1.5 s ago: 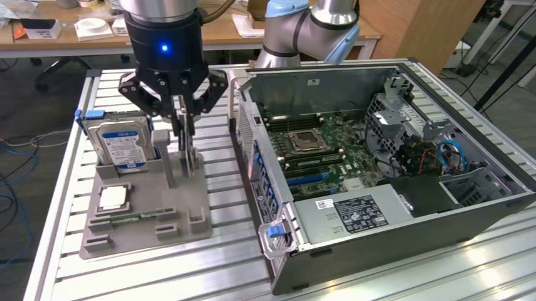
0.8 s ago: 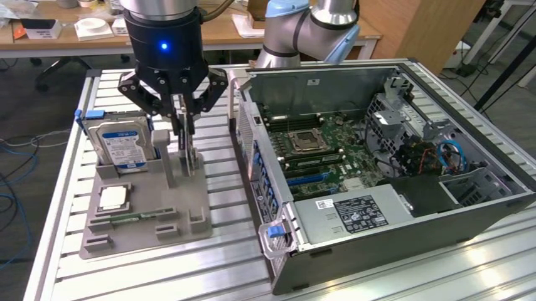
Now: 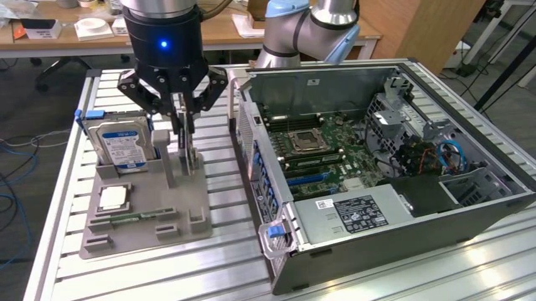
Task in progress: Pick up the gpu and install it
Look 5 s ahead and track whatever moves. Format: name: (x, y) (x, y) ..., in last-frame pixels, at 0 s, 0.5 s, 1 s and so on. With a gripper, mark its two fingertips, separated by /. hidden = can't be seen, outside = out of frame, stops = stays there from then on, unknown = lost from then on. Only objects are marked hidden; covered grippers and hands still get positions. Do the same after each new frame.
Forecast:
graphics card: (185, 135) (185, 134) (184, 132) (184, 130) (184, 128) (184, 126) (184, 124) (184, 122) stops
gripper: (182, 143)/(170, 143) (182, 141)/(170, 142) (182, 139)/(169, 140) (182, 137)/(169, 137) (182, 135)/(169, 135) (182, 133)/(169, 133) (181, 131)/(168, 131) (181, 129)/(168, 129) stops

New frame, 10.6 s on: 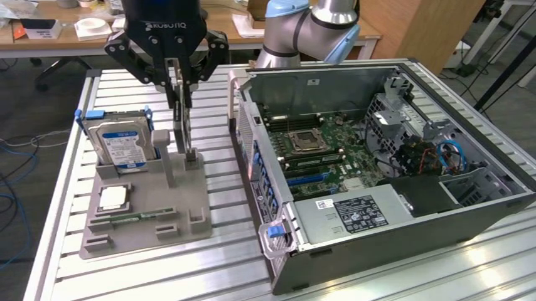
graphics card: (182, 112) (182, 112) (182, 111) (182, 111) (182, 110) (184, 110) (188, 110) (191, 110) (193, 110) (196, 109) (198, 109)
gripper: (180, 118)/(167, 118) (180, 117)/(167, 117) (180, 116)/(167, 117) (181, 116)/(167, 117) (181, 116)/(167, 117) (184, 116)/(170, 116) (188, 116)/(174, 116) (190, 116)/(176, 116) (194, 116)/(181, 116) (197, 116)/(184, 116) (199, 116)/(186, 116)

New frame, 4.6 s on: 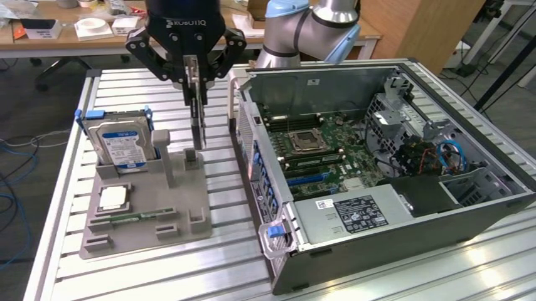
graphics card: (197, 109) (199, 109) (201, 109) (204, 108) (206, 108) (209, 108) (212, 108) (217, 107) (221, 107) (225, 107) (230, 106)
gripper: (198, 116)/(184, 116) (200, 116)/(187, 116) (202, 115)/(188, 116) (205, 115)/(192, 115) (208, 115)/(195, 115) (210, 115)/(197, 115) (214, 115)/(201, 115) (218, 115)/(205, 115) (221, 114)/(209, 115) (226, 114)/(214, 114) (231, 114)/(219, 114)

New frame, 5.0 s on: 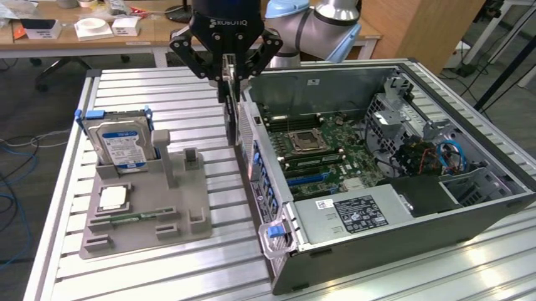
graphics card: (230, 106) (235, 106) (239, 105) (243, 105) (247, 105) (251, 105) (256, 104) (260, 104) (264, 103) (269, 103) (273, 103)
gripper: (231, 114)/(219, 114) (236, 114)/(223, 114) (240, 114)/(228, 114) (245, 113)/(233, 113) (250, 113)/(238, 113) (254, 113)/(242, 113) (259, 113)/(247, 113) (263, 112)/(251, 112) (267, 112)/(255, 112) (271, 112)/(260, 112) (275, 112)/(264, 112)

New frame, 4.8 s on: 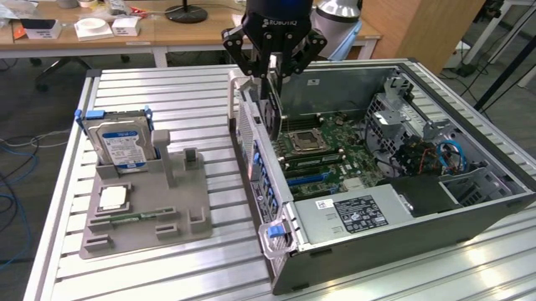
graphics card: (271, 103) (275, 103) (279, 102) (282, 102) (287, 102) (290, 101) (292, 101) (294, 101) (297, 100) (300, 100) (303, 100)
gripper: (274, 112)/(262, 112) (278, 112)/(266, 112) (281, 111)/(270, 112) (285, 111)/(274, 111) (289, 111)/(278, 111) (292, 111)/(281, 111) (294, 111)/(283, 111) (297, 111)/(286, 111) (299, 111)/(289, 111) (302, 111)/(292, 111) (305, 110)/(294, 111)

